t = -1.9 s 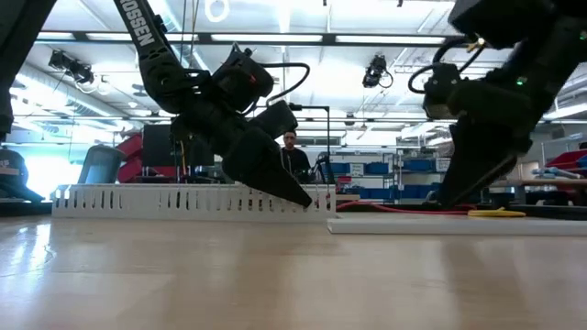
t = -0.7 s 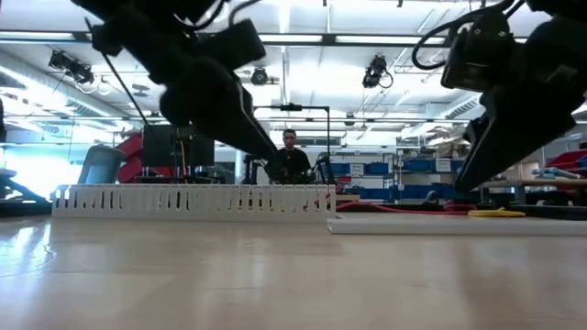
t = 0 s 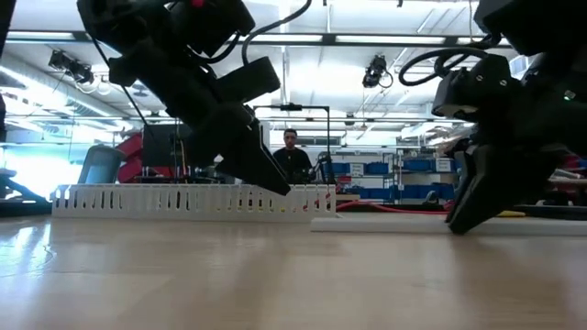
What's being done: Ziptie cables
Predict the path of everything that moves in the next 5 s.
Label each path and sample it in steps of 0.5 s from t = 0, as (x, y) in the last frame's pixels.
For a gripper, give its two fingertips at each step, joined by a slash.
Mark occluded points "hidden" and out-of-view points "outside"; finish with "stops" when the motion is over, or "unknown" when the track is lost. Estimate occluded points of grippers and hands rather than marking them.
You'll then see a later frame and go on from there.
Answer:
long white duct cover: (470, 225) (449, 177) (438, 186) (438, 194) (435, 200) (430, 205) stops
robot's left gripper: (285, 180)/(287, 190) (285, 148)/(287, 153) (248, 135)/(249, 142) (246, 136)/(247, 144) (244, 137)/(245, 146) (243, 138)/(244, 146) (245, 136)/(248, 143) (247, 135)/(250, 141) (252, 130)/(258, 134) (253, 129)/(259, 133) (263, 118)/(270, 120)
robot's right gripper: (461, 236)/(458, 235) (420, 165)/(420, 165) (380, 167)/(380, 167) (389, 168)/(389, 168) (362, 172)/(361, 175) (386, 155)/(385, 165) (522, 146)/(521, 151) outside outside outside outside

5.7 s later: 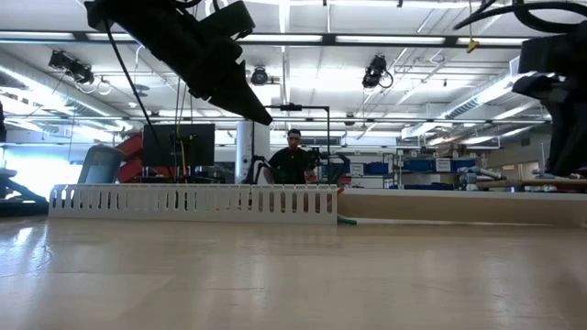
long white duct cover: (427, 206) (427, 206) (428, 197) (430, 149) (433, 123) (433, 194) (433, 221) (433, 227) stops
robot's left gripper: (263, 118)/(270, 121) (263, 119)/(270, 121) (262, 120)/(269, 122) (253, 129)/(258, 135) (248, 133)/(252, 140) (245, 137)/(249, 143) stops
robot's right gripper: (559, 173)/(557, 172) (542, 190)/(525, 181) (493, 219)/(487, 211) (492, 151)/(492, 151) (585, 123)/(585, 125) outside (576, 205)/(566, 223) (555, 208)/(552, 226) (519, 200)/(520, 201) (424, 84)/(429, 93) (354, 106)/(361, 112)

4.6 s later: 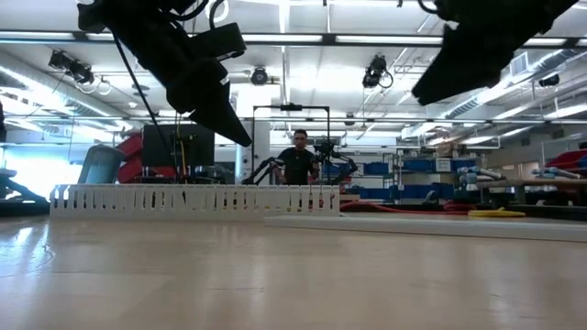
long white duct cover: (433, 227) (433, 227) (433, 227) (433, 227) (433, 227) (432, 227) (430, 226) (437, 218) (453, 169) (469, 160) (466, 168)
robot's left gripper: (243, 138)/(249, 143) (244, 138)/(250, 141) (241, 140)/(246, 145) (241, 140)/(247, 144) (242, 139)/(248, 143) (244, 138)/(251, 141) (244, 138)/(251, 141) (244, 137)/(250, 142) (255, 133)/(258, 136) (288, 141)/(290, 137) (314, 163)/(310, 157)
robot's right gripper: (414, 91)/(420, 98) (345, 118)/(353, 122) (338, 147)/(347, 149) (361, 182)/(365, 182) (338, 218)/(349, 213) (328, 237)/(339, 230) (330, 237)/(338, 231) (330, 211)/(335, 209) (354, 139)/(353, 145) (379, 131)/(375, 137) (371, 138)/(368, 144)

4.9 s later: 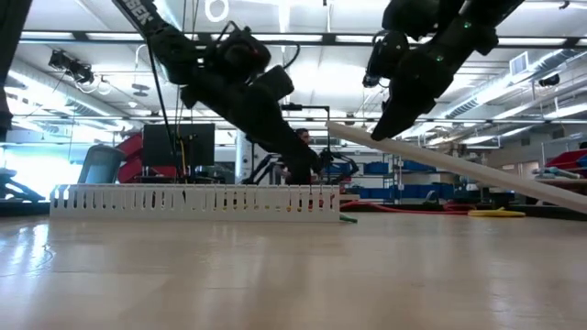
long white duct cover: (466, 168) (466, 170) (466, 170) (466, 170) (466, 170) (466, 170) (466, 174) (464, 192) (464, 200) stops
robot's left gripper: (311, 156)/(308, 150) (318, 187)/(313, 183) (323, 185)/(321, 180) (319, 192)/(318, 188) (319, 210)/(319, 210) (330, 199)/(331, 198) stops
robot's right gripper: (372, 137)/(369, 144) (369, 137)/(367, 144) (370, 137)/(366, 144) (369, 138)/(366, 144) (369, 138)/(366, 144) (370, 139)/(367, 145) (374, 140)/(370, 147) (376, 174)/(370, 180) (374, 188)/(368, 191) (380, 190)/(371, 193) (379, 191)/(367, 191)

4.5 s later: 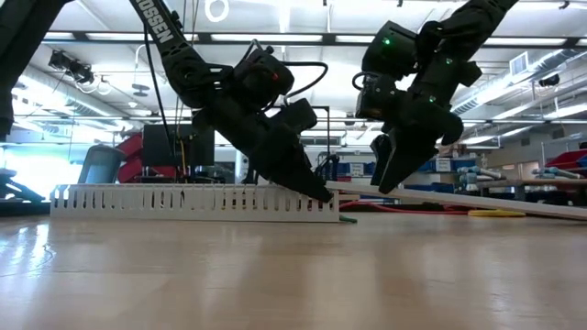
robot's left gripper: (328, 201)/(328, 201) (328, 201)/(328, 201) (327, 201)/(328, 201) (327, 201)/(328, 201) (327, 202)/(328, 202) (324, 205)/(326, 205) (315, 197)/(315, 197) stops
robot's right gripper: (380, 190)/(371, 193) (379, 191)/(367, 191) (378, 189)/(365, 189) (364, 130)/(358, 137) (356, 120)/(354, 126) (356, 120)/(354, 126) (356, 120)/(354, 125) (357, 121)/(355, 127) (359, 123)/(358, 129) (367, 152)/(366, 156) (341, 177)/(341, 177)

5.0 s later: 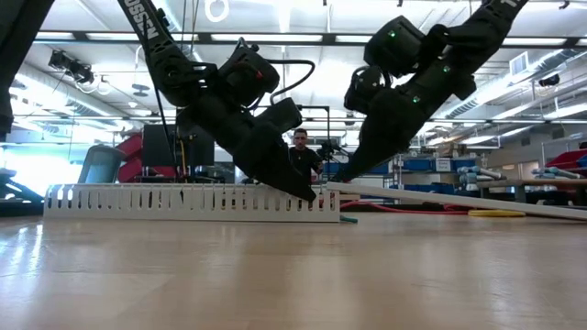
long white duct cover: (466, 202) (462, 201) (458, 201) (456, 201) (456, 201) (453, 201) (453, 201) (453, 201) (450, 201) (449, 201) (443, 196)
robot's left gripper: (313, 199)/(313, 198) (314, 198)/(314, 197) (314, 198)/(314, 197) (312, 200)/(312, 199) (308, 204)/(308, 204) (296, 187)/(293, 184) (294, 190)/(292, 187) (293, 191)/(291, 188) (287, 203)/(284, 201) stops
robot's right gripper: (341, 177)/(341, 177) (333, 179)/(333, 179) (318, 178)/(318, 178) (317, 169)/(317, 169) (317, 169)/(317, 169) (317, 168)/(317, 168) (316, 166)/(316, 166) (315, 166)/(315, 166) (316, 166)/(316, 166) (316, 166)/(316, 166) (315, 177)/(315, 177)

